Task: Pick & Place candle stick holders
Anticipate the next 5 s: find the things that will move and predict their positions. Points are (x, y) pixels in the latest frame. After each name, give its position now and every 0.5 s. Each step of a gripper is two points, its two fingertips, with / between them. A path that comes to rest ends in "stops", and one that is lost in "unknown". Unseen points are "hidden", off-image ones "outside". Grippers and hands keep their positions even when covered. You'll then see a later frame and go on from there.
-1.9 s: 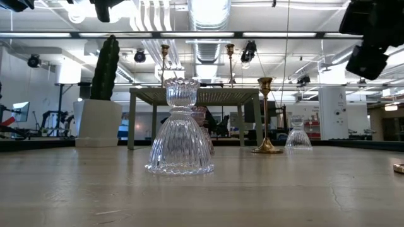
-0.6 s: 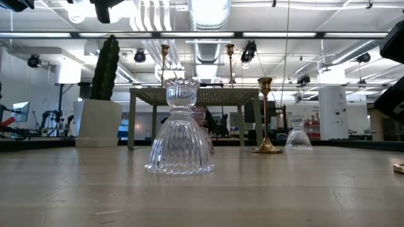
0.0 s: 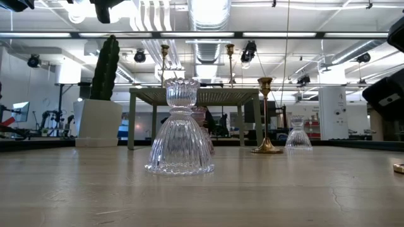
brass candlestick holder: (401, 165) (400, 85) (380, 40) (317, 40) (249, 35) (224, 52) (217, 62) (218, 61) (218, 65) (217, 70) (217, 71)
robot's left gripper: outside outside outside outside outside outside outside (139, 1)/outside (139, 2)/outside (137, 0)/outside (136, 0)/outside
robot's right gripper: outside outside (393, 75)/(391, 76) (295, 27)/(295, 27) (238, 33)/(238, 33) (215, 60)/(215, 60) (212, 72)/(213, 72) (214, 61)/(214, 61) (220, 63)/(220, 63) (213, 74)/(213, 74) (214, 71)/(214, 72)

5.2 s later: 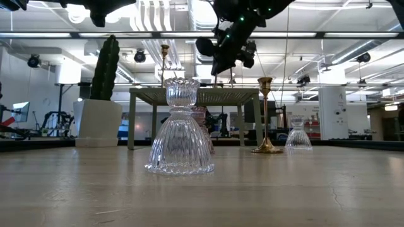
robot's right gripper: (213, 74)/(213, 74) (214, 75)/(214, 75) (214, 76)/(214, 76) (212, 79)/(212, 79) (213, 80)/(213, 80) (212, 80)/(215, 81) (209, 79)/(218, 81) (211, 76)/(219, 78) (218, 68)/(225, 69) (234, 55)/(239, 57) (275, 39)/(279, 44)

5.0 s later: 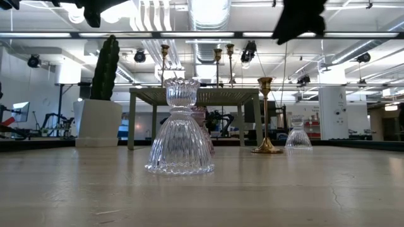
clear ribbed glass candle holder: (298, 134) (298, 134) (298, 134) (298, 134) (298, 134) (298, 134) (298, 134) (298, 133) (299, 132) (291, 101) (276, 56)
robot's left gripper: outside outside outside (131, 1)/outside (132, 1)/outside outside outside stops
robot's right gripper: (275, 39)/(279, 44) (312, 63)/(315, 65) (302, 87)/(306, 88) (307, 108)/(314, 111) (305, 113)/(320, 115) (306, 123)/(321, 125) (289, 131)/(305, 129) (283, 137)/(295, 137) (289, 128)/(295, 128) (284, 96)/(289, 97) (268, 52)/(272, 55)

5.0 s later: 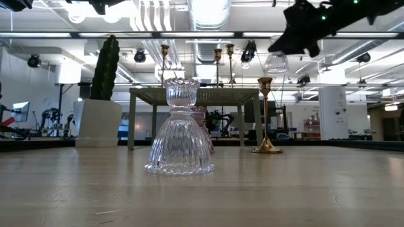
clear ribbed glass candle holder: (276, 56) (247, 57) (239, 74) (237, 78) stops
robot's right gripper: (268, 52)/(272, 55) (240, 52)/(243, 55) (231, 69)/(233, 72) (230, 76)/(232, 78) (231, 77)/(233, 79) (229, 76)/(236, 82) (237, 63)/(244, 70) (259, 31)/(262, 42) outside/(265, 8) outside outside

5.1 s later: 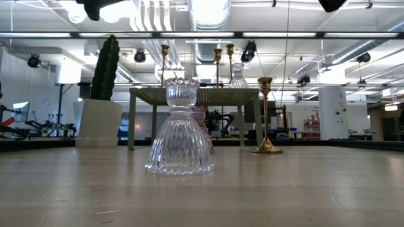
robot's left gripper: outside (86, 16)/(85, 10) outside outside outside outside outside outside outside outside outside

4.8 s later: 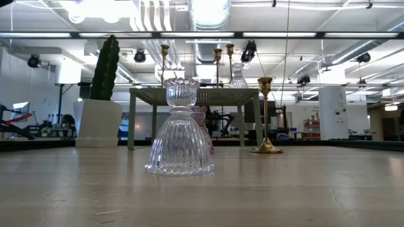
brass candlestick holder: (266, 117) (266, 117) (275, 117) (288, 118) (299, 119) stops
brass candlestick holder: hidden hidden hidden hidden (353, 141) (367, 139) (379, 138) stops
robot's left gripper: outside outside outside outside outside (25, 2)/outside (64, 10)/(59, 1) (75, 7)/(74, 2) stops
robot's right gripper: outside outside outside outside outside outside/(301, 7) (325, 16)/(336, 28) (335, 65)/(358, 66) (345, 90)/(371, 82) (367, 127)/(391, 112) (376, 136)/(394, 121)

